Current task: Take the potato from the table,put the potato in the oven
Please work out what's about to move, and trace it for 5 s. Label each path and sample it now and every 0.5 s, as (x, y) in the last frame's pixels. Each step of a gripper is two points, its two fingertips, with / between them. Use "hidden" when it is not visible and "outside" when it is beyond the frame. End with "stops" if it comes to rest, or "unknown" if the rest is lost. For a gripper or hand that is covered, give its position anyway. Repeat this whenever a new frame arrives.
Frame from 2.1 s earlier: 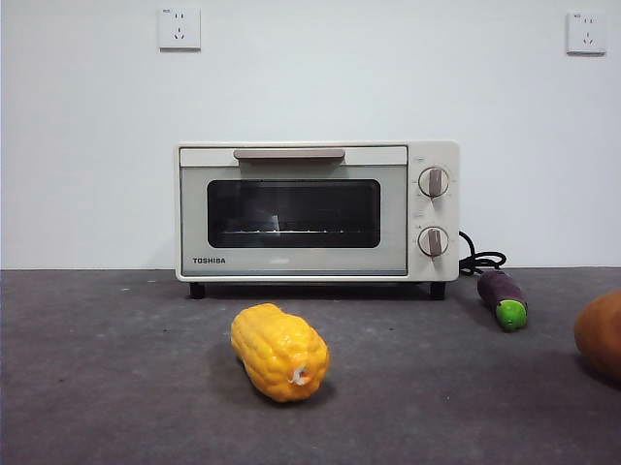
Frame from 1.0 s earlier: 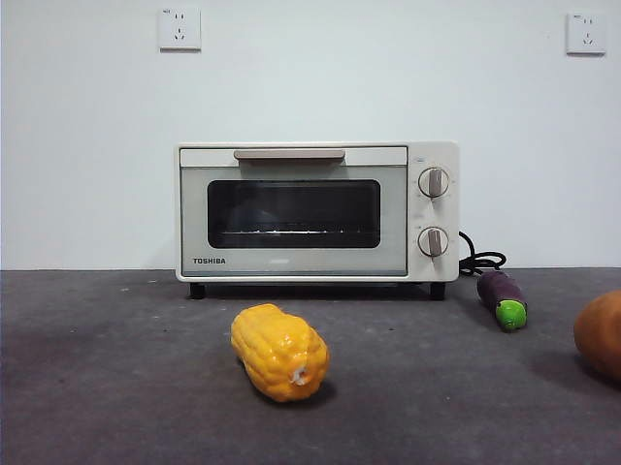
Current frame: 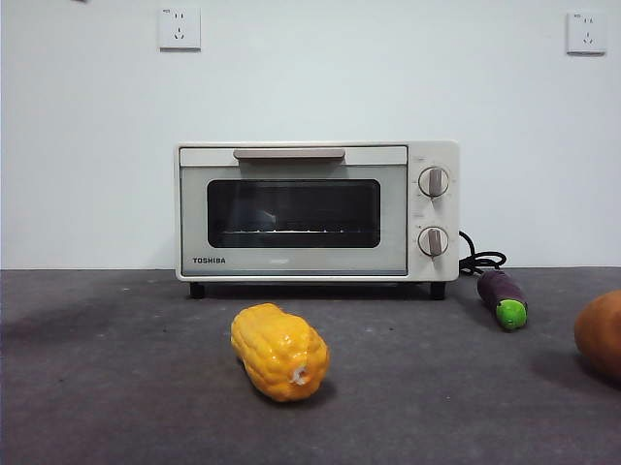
oven door with glass window: (293, 211) (293, 211) (293, 211) (293, 211) (293, 211) (293, 212) (291, 217) (289, 224) (288, 242) (287, 247) (286, 264)
left gripper: (82, 1)/(85, 0) (174, 75)/(177, 72) (228, 91)/(232, 88) (256, 133)/(259, 131) (259, 147)/(264, 145) (260, 156)/(265, 154) (264, 170)/(269, 169) (273, 186)/(278, 185) (266, 234)/(271, 233) (268, 248)/(273, 247) (262, 270)/(268, 270)

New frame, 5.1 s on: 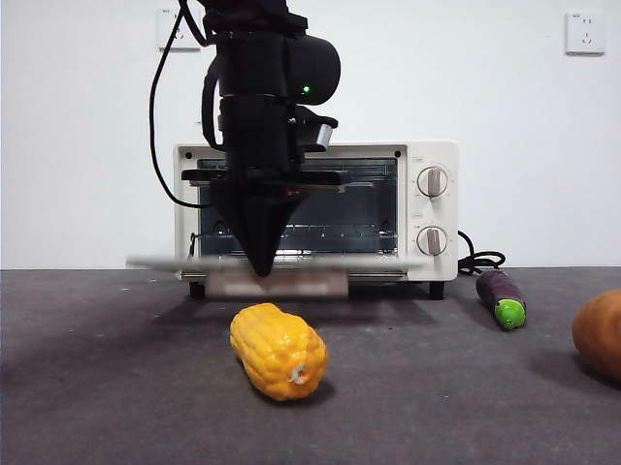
brown potato: (617, 337) (617, 337) (617, 337) (617, 337) (617, 337) (618, 338) (541, 232) (398, 129) (297, 175) (276, 198) (296, 200)
left gripper: (260, 276)/(266, 276) (257, 263)/(263, 263) outside outside outside outside outside outside outside outside outside
right gripper: outside outside outside outside (569, 217)/(619, 224) (563, 338)/(619, 345) (495, 241)/(557, 251) (359, 125)/(427, 148) (266, 165)/(316, 200) (248, 191)/(295, 218) (269, 197)/(315, 218)

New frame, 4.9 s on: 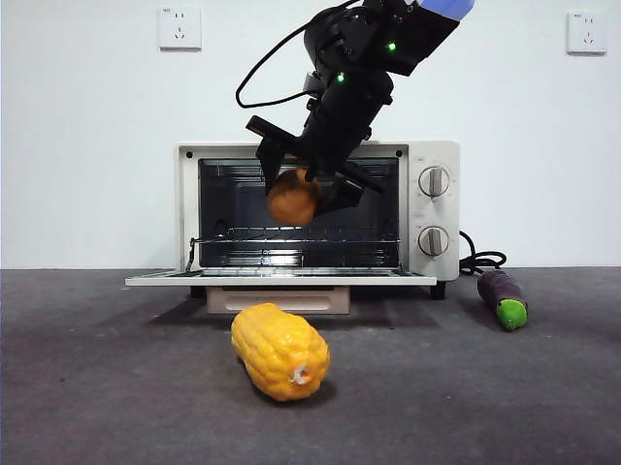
brown potato: (294, 198) (300, 205) (306, 208) (308, 210) (305, 215) stops
left gripper: outside outside outside outside outside outside outside (67, 107)/(73, 103) (72, 228)/(78, 223) (82, 282)/(88, 277) (94, 293)/(100, 287)
right gripper: (267, 195)/(313, 216) (273, 204)/(319, 222) (280, 208)/(326, 225) (280, 211)/(332, 228) (276, 192)/(353, 211) (290, 122)/(382, 137) outside outside outside outside outside

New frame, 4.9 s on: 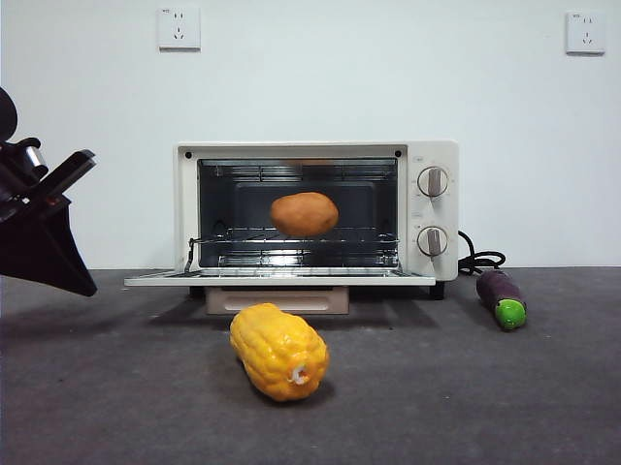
oven door with glass window: (286, 278) (286, 278) (286, 278) (286, 271) (287, 262) (288, 246) (289, 230) (291, 218) (292, 211) stops
brown potato: (305, 215) (305, 215) (305, 215) (305, 212) (305, 209) (305, 205) (306, 202) (307, 204) (308, 208) stops
left gripper: (90, 295)/(96, 290) (105, 286)/(110, 282) (123, 313)/(127, 308) (132, 295)/(136, 291) (142, 278)/(146, 274) (153, 251)/(156, 247) (161, 221)/(164, 218) (169, 182)/(171, 179) (177, 144)/(178, 141) (178, 96)/(179, 93) outside

